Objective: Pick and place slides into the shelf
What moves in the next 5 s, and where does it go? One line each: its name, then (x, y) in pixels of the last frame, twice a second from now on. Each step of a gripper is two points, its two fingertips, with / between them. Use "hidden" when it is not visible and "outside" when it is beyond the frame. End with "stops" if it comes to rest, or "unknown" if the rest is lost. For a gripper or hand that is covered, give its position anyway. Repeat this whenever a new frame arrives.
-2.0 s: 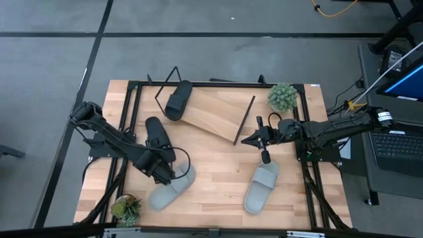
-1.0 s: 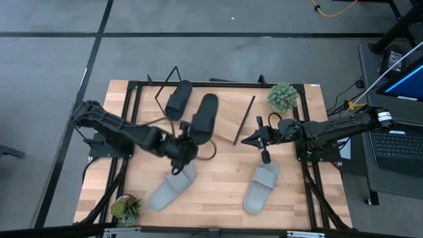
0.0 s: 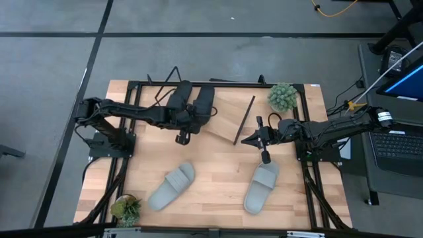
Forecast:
robot's left gripper: (196, 125)/(196, 125) (193, 123)/(193, 123) (190, 122)/(190, 122) (188, 123)/(188, 123) (187, 123)/(187, 124) (186, 120)/(185, 123) (184, 119)/(183, 123) (182, 118)/(181, 121) (179, 116)/(178, 120) (180, 115)/(179, 119) (194, 130)/(193, 134)

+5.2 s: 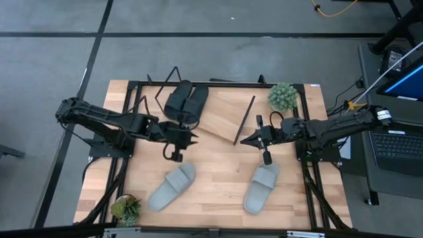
gray slide sandal: (262, 187) (262, 187) (262, 187) (262, 187) (262, 187) (262, 187) (261, 186) (260, 185) (251, 183) (223, 177) (206, 163)
robot's left gripper: (198, 137)/(198, 141) (203, 160)/(201, 164) (198, 175)/(196, 179) (195, 175)/(194, 178) (195, 177)/(195, 177) (194, 177)/(194, 177) (195, 177)/(194, 177) (194, 177)/(194, 177) (194, 176)/(194, 176) (188, 176)/(188, 176) (186, 177)/(186, 177)
robot's right gripper: (241, 143)/(240, 142) (243, 157)/(243, 157) (251, 178)/(251, 178) (250, 193)/(250, 193) (255, 212)/(255, 211) (252, 217)/(255, 210) (250, 212)/(254, 205) (250, 207)/(251, 206) (241, 204)/(241, 203) (220, 201)/(220, 200) (209, 188)/(209, 188)

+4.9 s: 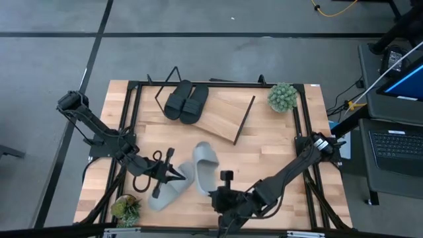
gray slide sandal: (206, 169) (209, 139) (213, 116) (212, 115) (212, 114) stops
robot's right gripper: (209, 194)/(209, 193) (209, 164)/(209, 163) (211, 134)/(211, 134) (210, 130)/(210, 130) (210, 128)/(210, 128) (208, 130)/(208, 129) (208, 130)/(208, 130) (205, 133)/(205, 132) (208, 129)/(208, 129) (206, 131)/(206, 131) (204, 133)/(204, 131)

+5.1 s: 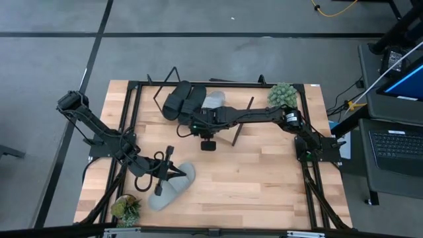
robot's left gripper: (186, 175)/(186, 175) (186, 175)/(186, 175) (186, 175)/(186, 175) (186, 175)/(186, 175) (186, 175)/(186, 175) (186, 174)/(186, 174) (185, 177)/(185, 177) (181, 184)/(181, 184) (176, 186)/(176, 186) (171, 184)/(171, 185) (174, 181)/(171, 187)
robot's right gripper: (202, 133)/(203, 131) (199, 131)/(199, 129) (212, 131)/(212, 131) (210, 135)/(210, 135) (210, 135)/(210, 135) (208, 138)/(208, 138) (211, 157)/(211, 157) (213, 186)/(213, 186) (217, 189)/(217, 188) (216, 187)/(216, 186) (214, 182)/(214, 182)

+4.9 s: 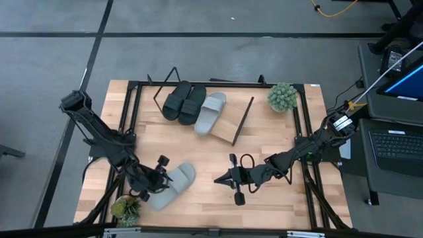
gray slide sandal: (172, 186) (172, 186) (172, 186) (175, 184) (185, 171) (196, 158) (206, 142) (216, 128) (223, 122) (228, 121) (229, 119)
robot's left gripper: (173, 181)/(170, 187) (174, 179)/(171, 184) (177, 179)/(174, 183) (177, 180)/(177, 180) (178, 176)/(178, 176) (188, 164)/(188, 164) (209, 136)/(209, 136) (217, 119)/(217, 119) (225, 112)/(225, 112) (230, 114)/(230, 114) (229, 111)/(229, 111)
robot's right gripper: (214, 182)/(214, 182) (214, 182)/(214, 182) (215, 182)/(215, 182) (215, 182)/(215, 182) (216, 182)/(216, 182) (224, 186)/(224, 186) stops

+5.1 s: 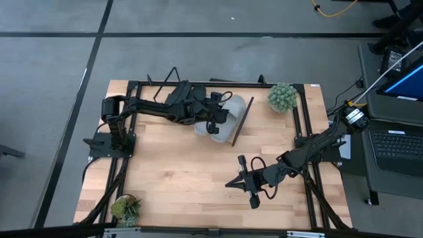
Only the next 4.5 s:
robot's left gripper: (229, 111)/(229, 111) (229, 111)/(229, 111) (228, 107)/(228, 109) (228, 105)/(228, 109) (215, 114)/(215, 114) (187, 127)/(187, 127) (173, 134)/(173, 134) stops
robot's right gripper: (226, 186)/(226, 186) (226, 186)/(226, 186) (226, 186)/(226, 186) (226, 187)/(226, 186) (225, 175)/(225, 174) (239, 159)/(239, 158) (244, 158)/(244, 158) (252, 150)/(252, 150) (262, 145)/(262, 145) (261, 148)/(261, 148)

